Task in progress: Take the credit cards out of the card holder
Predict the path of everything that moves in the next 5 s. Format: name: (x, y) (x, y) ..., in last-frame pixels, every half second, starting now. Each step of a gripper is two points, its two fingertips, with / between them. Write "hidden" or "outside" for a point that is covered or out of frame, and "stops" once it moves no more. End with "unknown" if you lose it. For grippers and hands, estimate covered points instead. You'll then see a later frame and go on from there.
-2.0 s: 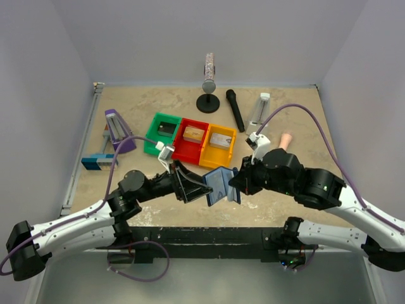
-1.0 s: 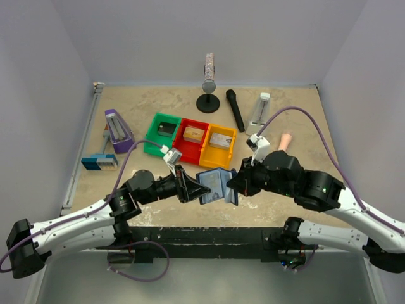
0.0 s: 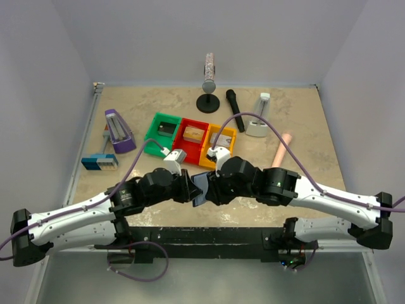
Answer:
dark blue card holder: (206, 188) (206, 194) (207, 199) (210, 199) (208, 198) (207, 198) (207, 198) (206, 199) stops
silver credit card: (200, 189) (196, 196) (198, 200) (201, 200) (199, 199) (198, 199) (198, 199) (197, 200) stops
robot's left gripper: (200, 190)/(202, 191) (193, 199)/(195, 199) (197, 202)/(199, 202) (201, 200)/(202, 201) (198, 201)/(199, 201) (196, 200)/(197, 200) (195, 200)/(197, 200) (192, 201)/(196, 201) (181, 203)/(188, 203) (179, 198)/(185, 198) (190, 203)/(195, 203)
robot's right gripper: (207, 195)/(211, 193) (229, 193)/(232, 192) (220, 193)/(223, 192) (209, 202)/(210, 201) (211, 200)/(212, 200) (211, 199)/(211, 199) (215, 200)/(216, 201) (217, 201)/(217, 201) (219, 202)/(220, 202) (226, 203)/(228, 203) (223, 189)/(226, 188)

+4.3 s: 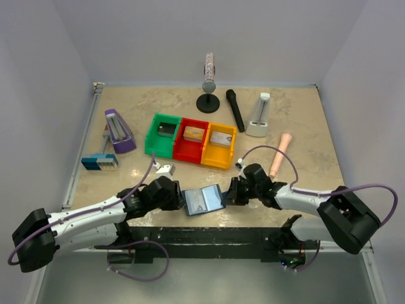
robot's left gripper: (178, 202)/(185, 202) (184, 198)/(190, 198) (192, 205)/(196, 205) (187, 209)/(191, 209) (187, 209)/(191, 209) (186, 208)/(190, 208) (186, 206)/(190, 206) (184, 201)/(189, 201) (188, 199)/(190, 199) stops
robot's right gripper: (222, 202)/(223, 203) (226, 196)/(229, 196) (216, 188)/(219, 187) (207, 183)/(212, 181) (206, 183)/(212, 181) (214, 190)/(218, 188) (217, 193)/(221, 191) (216, 188)/(223, 185) (198, 193)/(203, 191) (197, 198)/(204, 197) (198, 199)/(204, 199)

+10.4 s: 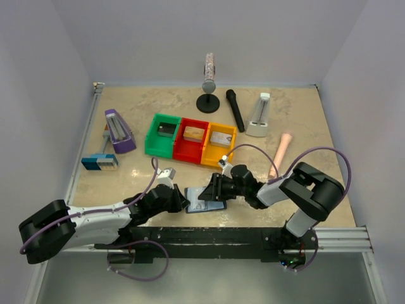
silver credit card: (197, 199) (197, 198) (197, 198) (198, 198) (199, 198) (199, 198) (200, 198) (201, 198) (203, 199) stops

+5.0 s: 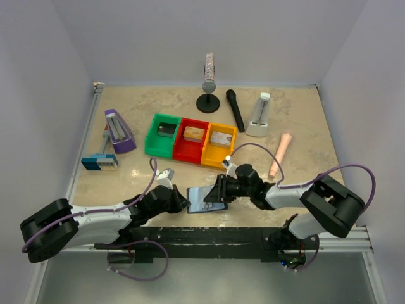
silver credit card: (206, 198) (207, 197) (208, 196) (211, 194) (215, 191) (222, 192) (217, 205) (211, 212) (208, 215) (207, 215) (199, 202)
robot's left gripper: (189, 202)/(189, 202) (189, 202)/(189, 202) (189, 202)/(189, 202) (189, 202)/(189, 202) (187, 202)/(192, 201) (188, 196)/(194, 196) (185, 190)/(191, 192) (197, 200)/(202, 206) (201, 205)/(202, 211) (202, 209)/(202, 209) (196, 202)/(196, 202)
robot's right gripper: (204, 199)/(207, 200) (206, 199)/(207, 199) (208, 198)/(208, 198) (214, 196)/(214, 196) (218, 193)/(218, 193) (229, 192)/(229, 192) (221, 205)/(221, 205) (212, 213)/(212, 213) (212, 215)/(212, 215) (212, 216)/(212, 216) (212, 218)/(214, 212)

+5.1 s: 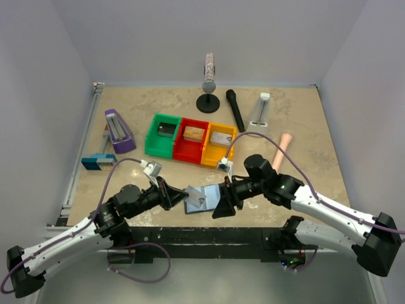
silver credit card: (195, 196) (162, 185) (160, 178) (162, 180) (164, 182) stops
robot's left gripper: (188, 193)/(188, 193) (156, 181)/(156, 181) (155, 175)/(155, 175) (154, 176)/(156, 175) (151, 179)/(155, 177) (157, 176)/(165, 174) (180, 203)/(189, 203) (186, 202)/(193, 202) (184, 202)/(191, 201) (181, 203)/(190, 202) (184, 200)/(193, 200)
robot's right gripper: (213, 216)/(215, 210) (216, 216)/(219, 209) (216, 218)/(219, 211) (216, 218)/(219, 211) (216, 218)/(219, 211) (218, 210)/(227, 202) (227, 199)/(245, 196) (229, 198)/(240, 196) (230, 196)/(231, 195) (230, 202)/(231, 202) (230, 204)/(230, 204)

